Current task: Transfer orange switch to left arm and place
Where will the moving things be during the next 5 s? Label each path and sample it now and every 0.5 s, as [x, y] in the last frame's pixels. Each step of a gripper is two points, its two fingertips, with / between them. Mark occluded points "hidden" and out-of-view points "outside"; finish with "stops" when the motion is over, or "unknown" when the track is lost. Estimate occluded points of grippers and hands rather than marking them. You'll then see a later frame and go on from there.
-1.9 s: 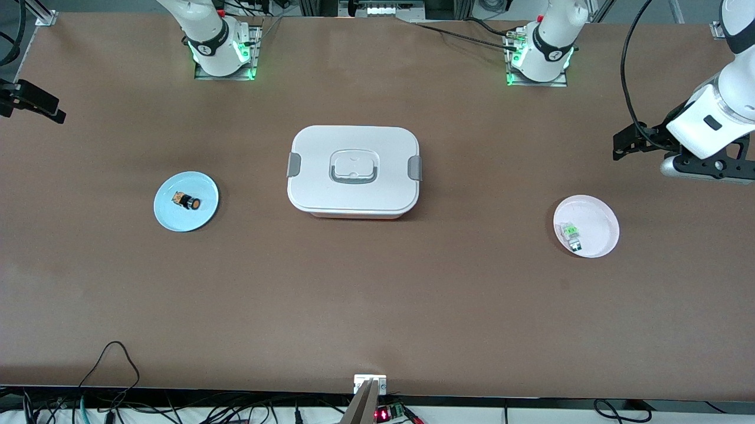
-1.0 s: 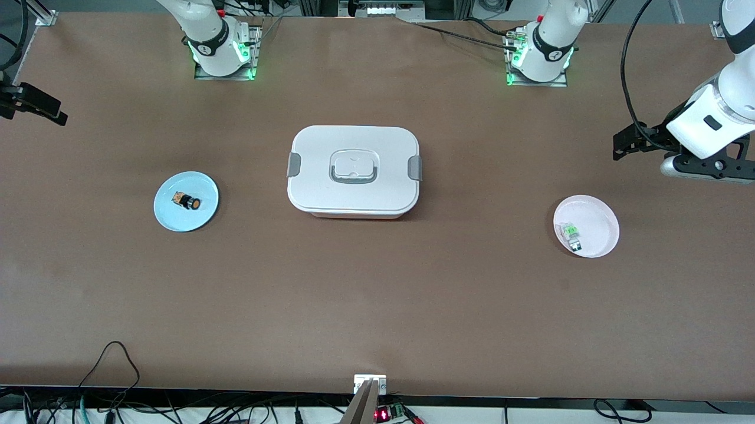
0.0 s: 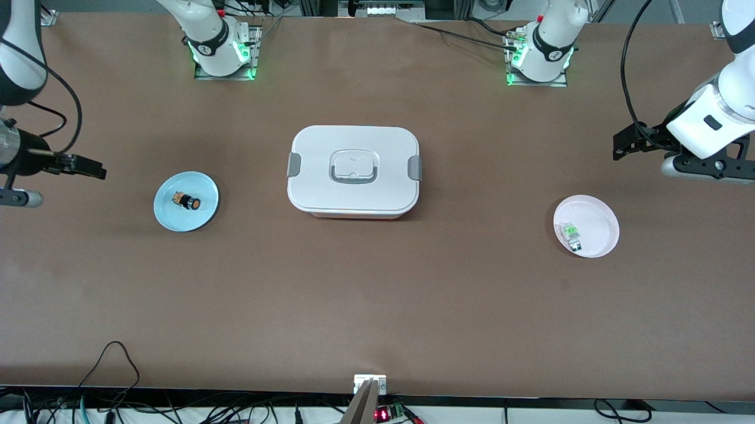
robot's right gripper: [62, 172]/[103, 176] [106, 193]/[142, 198] [144, 195]/[177, 198] [157, 194]/[188, 197] [166, 198]/[195, 201] [167, 198]/[195, 201] [168, 198]/[197, 202] [169, 199]/[198, 202] stops

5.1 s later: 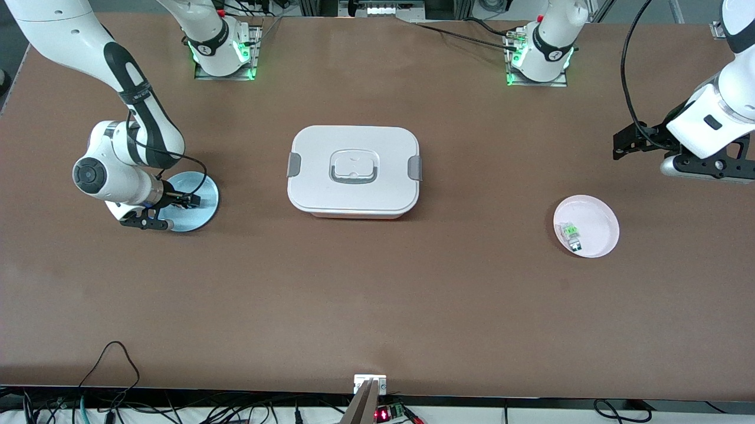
orange and black switch: [186, 200] [172, 201] [148, 199] [154, 198] [173, 198] [196, 199] [228, 193] [260, 192] [292, 188] [318, 183] [350, 175]
robot's left gripper: [616, 156]/[663, 160] [616, 155]/[663, 160] [616, 152]/[663, 157] [619, 152]/[667, 157] [619, 152]/[667, 157] [619, 149]/[666, 154] [618, 146]/[665, 151] [612, 135]/[658, 140] [591, 115]/[631, 123] [553, 97]/[584, 112] [518, 107]/[529, 135]
robot's right gripper: [175, 200]/[196, 203] [160, 202]/[183, 204] [140, 203]/[165, 201] [151, 204]/[176, 194] [170, 212]/[190, 188] [201, 218]/[212, 186] [229, 216]/[235, 180] [269, 211]/[273, 176] [304, 208]/[307, 173] [325, 201]/[328, 165] [362, 193]/[366, 158]

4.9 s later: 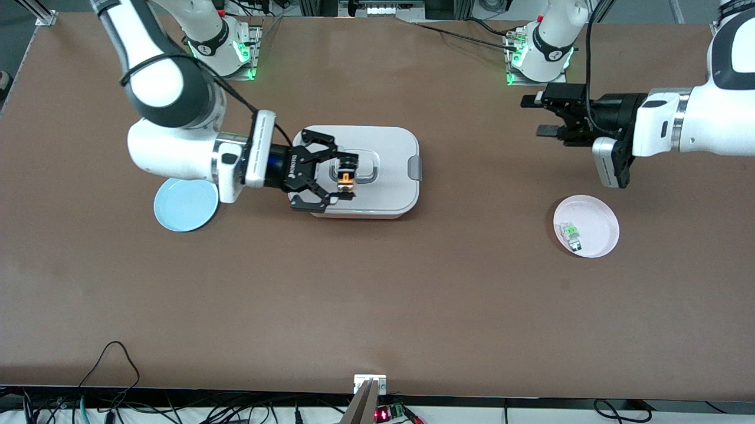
orange and black switch: [347, 175] [363, 171] [365, 172] [366, 174] [367, 174] [367, 174] [367, 174] [370, 177] [373, 180] [396, 185] [455, 189]
robot's left gripper: [524, 102]/[538, 128] [495, 148]/[488, 180] [439, 171]/[437, 201] [402, 184]/[405, 201] [371, 173]/[378, 188] [359, 174]/[364, 182] [359, 175]/[363, 182] [359, 175]/[363, 182] [365, 181]/[369, 187] [385, 184]/[391, 192] [449, 185]/[457, 196]
robot's right gripper: [354, 196]/[358, 161] [371, 190]/[376, 156] [375, 191]/[379, 156] [375, 192]/[379, 158] [375, 192]/[379, 158] [375, 193]/[379, 159] [374, 194]/[379, 157] [364, 200]/[372, 154] [320, 226]/[332, 180] [272, 247]/[288, 204] [203, 255]/[230, 224]

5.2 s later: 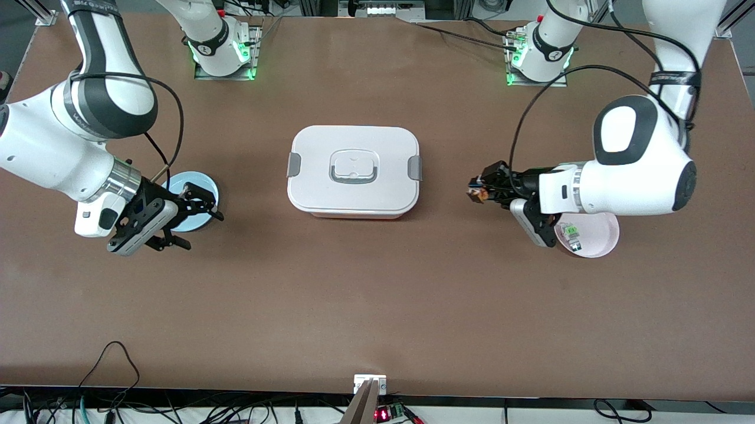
orange and black switch: [480, 190] [513, 190] hidden hidden [600, 226] stops
robot's left gripper: [472, 183]/[481, 194] [534, 187]/[542, 200] [590, 197]/[596, 210] [602, 216]/[605, 229] [591, 221]/[594, 234] [592, 218]/[595, 233] [598, 209]/[604, 240] [630, 191]/[640, 226] [627, 170]/[656, 197] [613, 160]/[657, 169] [636, 157]/[682, 159]
robot's right gripper: [189, 245]/[220, 219] [161, 214]/[198, 207] [99, 178]/[143, 178] [53, 175]/[97, 181] [16, 159]/[64, 169] [25, 151]/[72, 157] [19, 149]/[66, 155] [14, 147]/[61, 153] [10, 133]/[58, 140] [8, 121]/[57, 128] [17, 114]/[64, 121]

